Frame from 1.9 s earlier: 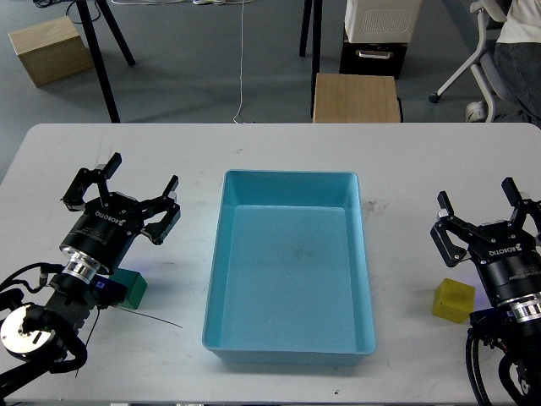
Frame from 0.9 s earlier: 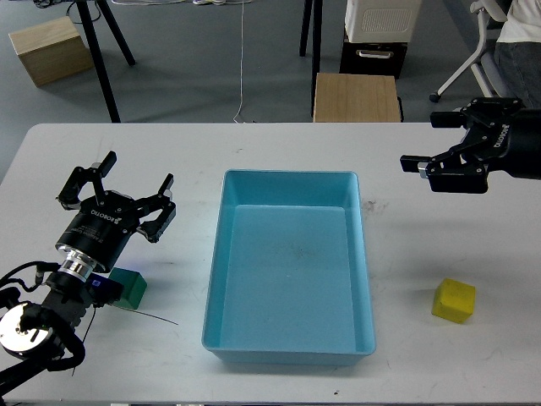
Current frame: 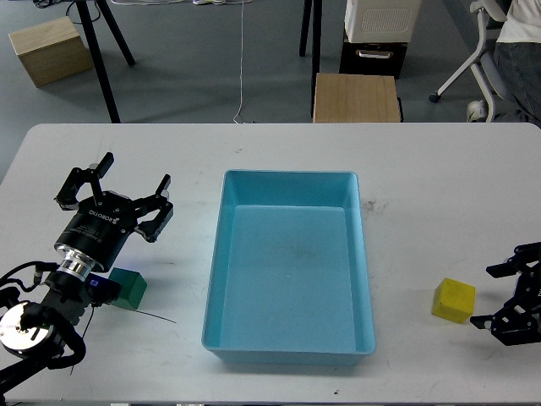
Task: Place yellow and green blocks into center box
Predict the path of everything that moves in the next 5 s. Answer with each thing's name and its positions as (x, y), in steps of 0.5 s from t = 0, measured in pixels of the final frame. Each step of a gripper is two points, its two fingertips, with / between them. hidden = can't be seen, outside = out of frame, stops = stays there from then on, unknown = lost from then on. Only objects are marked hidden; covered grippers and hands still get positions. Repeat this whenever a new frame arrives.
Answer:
yellow block: (454, 300) (454, 300) (451, 305) (451, 266) (425, 221) (346, 239) (303, 261) (300, 272) (298, 279) stops
robot's left gripper: (119, 158)/(171, 178) (115, 159)/(167, 180) (112, 160)/(164, 180) (111, 160)/(163, 180) (111, 160)/(163, 180) (105, 154)/(158, 174) (100, 146)/(153, 165) (100, 145)/(154, 164) (97, 108)/(151, 143) (71, 61)/(80, 102) (102, 184)/(68, 163)
robot's right gripper: (478, 317)/(494, 270) (458, 312)/(474, 269) (437, 320)/(448, 286) (439, 303)/(441, 296) (397, 152)/(398, 150) (320, 222)/(320, 219) (293, 265)/(292, 258) (300, 294)/(297, 246) (264, 165)/(285, 123) (254, 33)/(271, 44) (428, 42)/(401, 74)

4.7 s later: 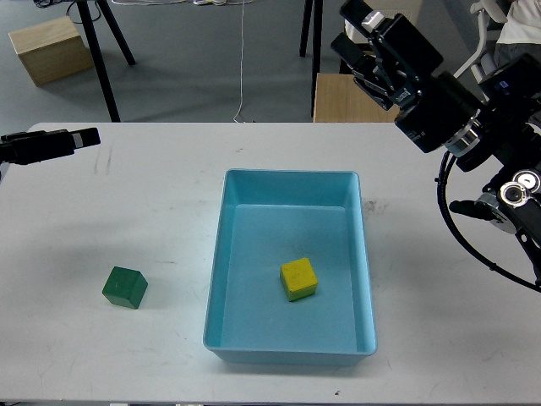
green block: (125, 288) (125, 288) (125, 288) (126, 288) (129, 283) (138, 271) (141, 268) (145, 268) (140, 235) (174, 163) (308, 185)
robot's left gripper: (91, 123)/(64, 129) (95, 240)/(65, 203) (115, 285)/(91, 245) (118, 299)/(95, 264) (127, 294)/(115, 276) (130, 289)/(111, 261) (136, 282)/(113, 251) (162, 273)/(142, 247) (148, 261)/(144, 255) (152, 125)/(146, 118) (313, 177)/(310, 165)
robot's right gripper: (342, 3)/(332, 36) (491, 75)/(457, 105) outside outside outside outside outside outside outside outside outside

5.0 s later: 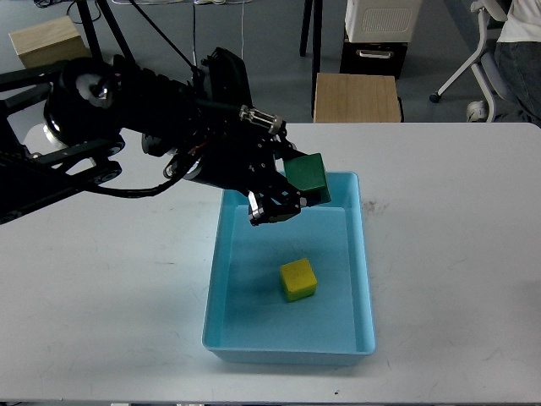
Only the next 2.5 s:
green block: (307, 180) (318, 236) (317, 250) (317, 265) (316, 272) (316, 272)
robot's left gripper: (301, 170)/(298, 158) (329, 233)/(327, 218) (320, 264)/(316, 241) (317, 279)/(310, 235) (327, 245)/(313, 192) (260, 97)/(250, 103)
robot's right gripper: outside outside outside outside outside outside/(532, 131)

